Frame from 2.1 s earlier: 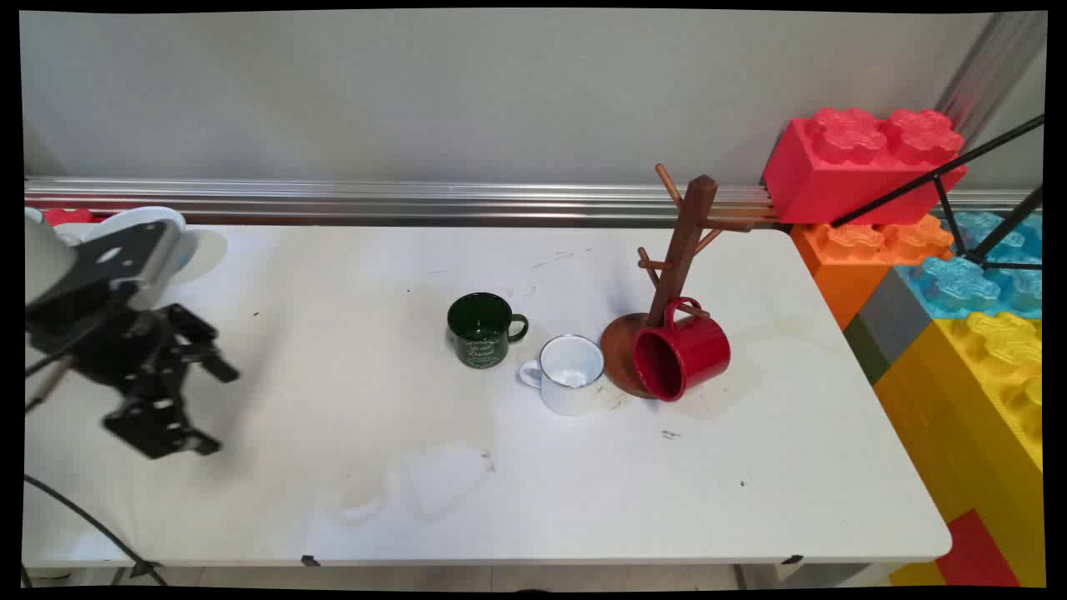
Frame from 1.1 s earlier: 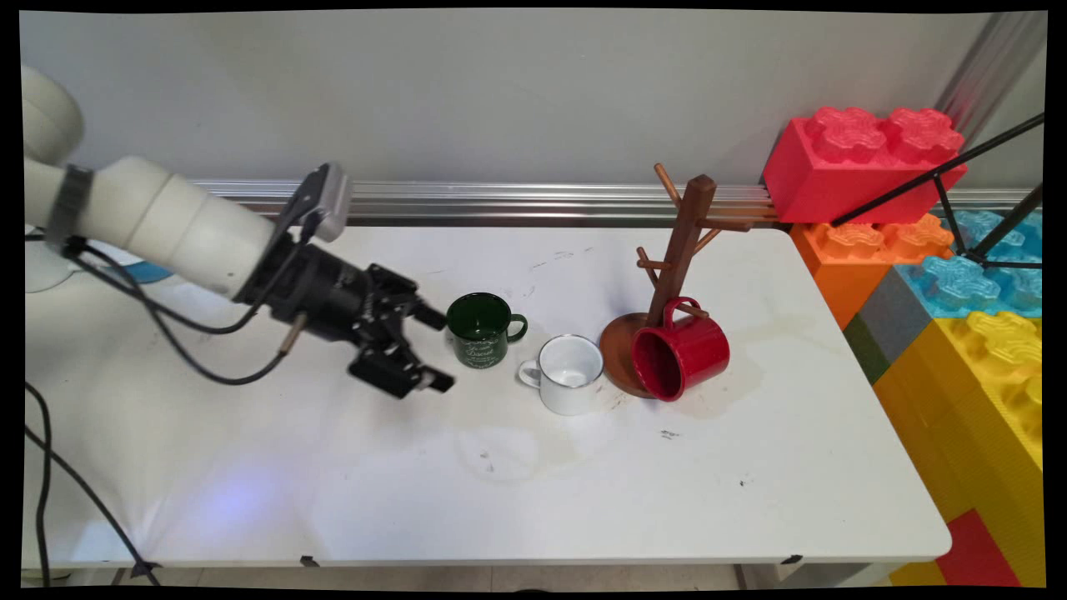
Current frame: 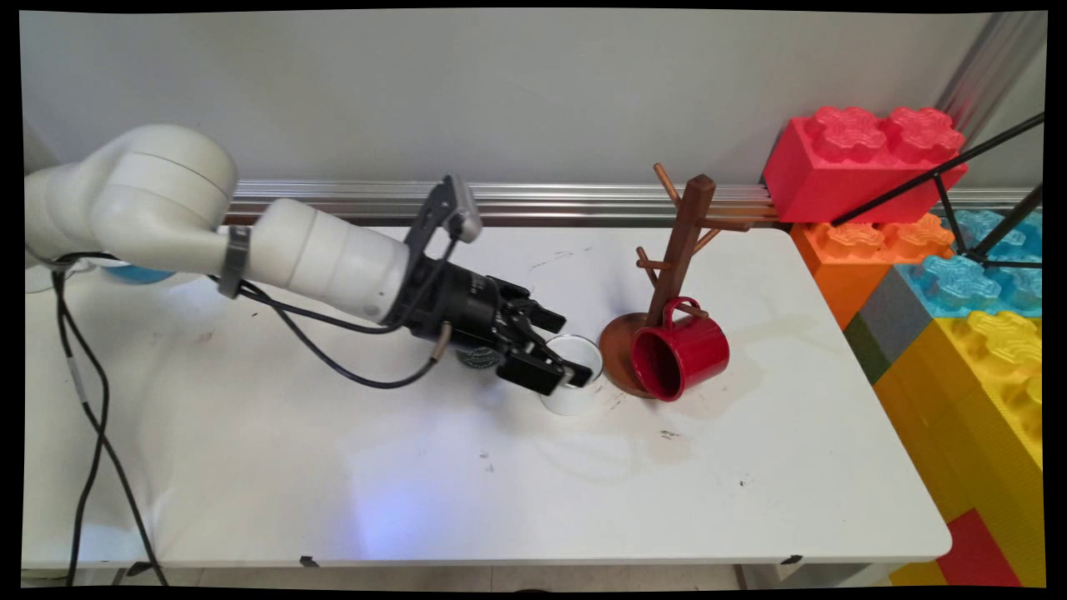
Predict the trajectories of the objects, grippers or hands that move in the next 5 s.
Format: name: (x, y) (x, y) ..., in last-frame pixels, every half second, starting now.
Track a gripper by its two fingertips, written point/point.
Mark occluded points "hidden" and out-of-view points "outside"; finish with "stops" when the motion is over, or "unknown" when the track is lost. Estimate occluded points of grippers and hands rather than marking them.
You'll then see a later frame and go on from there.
red mug: (682, 355) (682, 355) (682, 355) (682, 355) (682, 355) (682, 355) (682, 355) (683, 354) (691, 351) (706, 355) (725, 373)
black robot gripper: (589, 377)/(562, 323) (621, 389)/(589, 338) (650, 403)/(614, 353) (675, 403)/(637, 357) (701, 399)/(659, 354) (719, 393)/(676, 350) (721, 383)/(687, 349) (712, 369)/(700, 356) (716, 362)/(709, 354) (731, 365)/(724, 357) (748, 386)/(741, 378)

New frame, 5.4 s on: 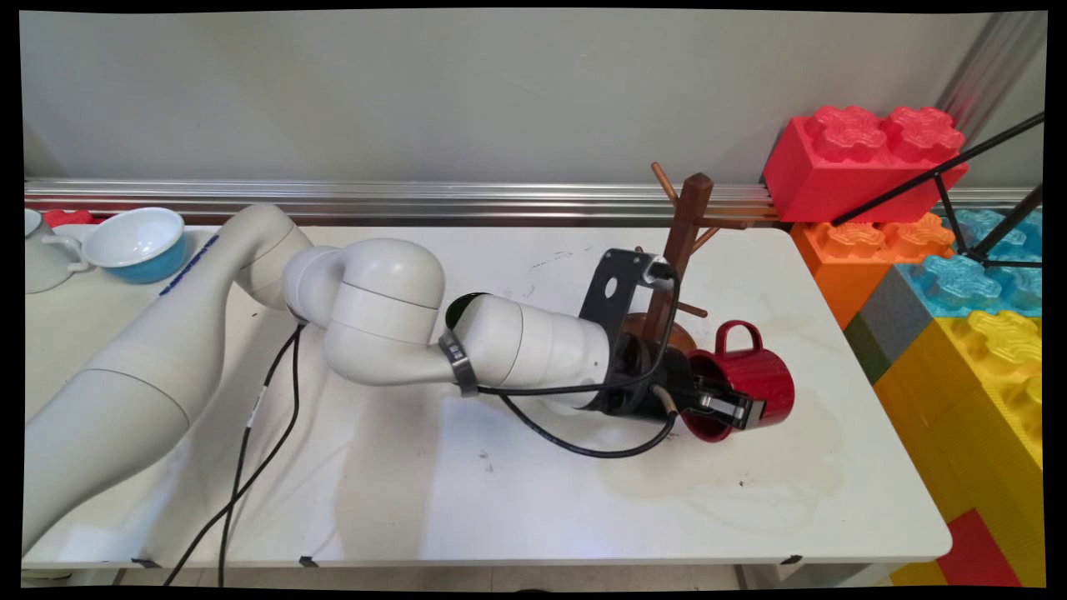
red mug: (740, 388) (721, 406) (703, 411) (679, 409) (624, 406) (557, 407) (483, 412) (473, 424) (475, 434) (478, 444) (480, 452)
black robot gripper: (762, 403)/(755, 395) (741, 428)/(735, 418) (722, 439)/(716, 429) (696, 440)/(691, 430) (631, 442)/(629, 431) (556, 448)/(555, 437) (473, 457)/(473, 445) (469, 471)/(469, 459) (475, 480)/(475, 469) (482, 490)/(482, 478) (487, 497)/(487, 485)

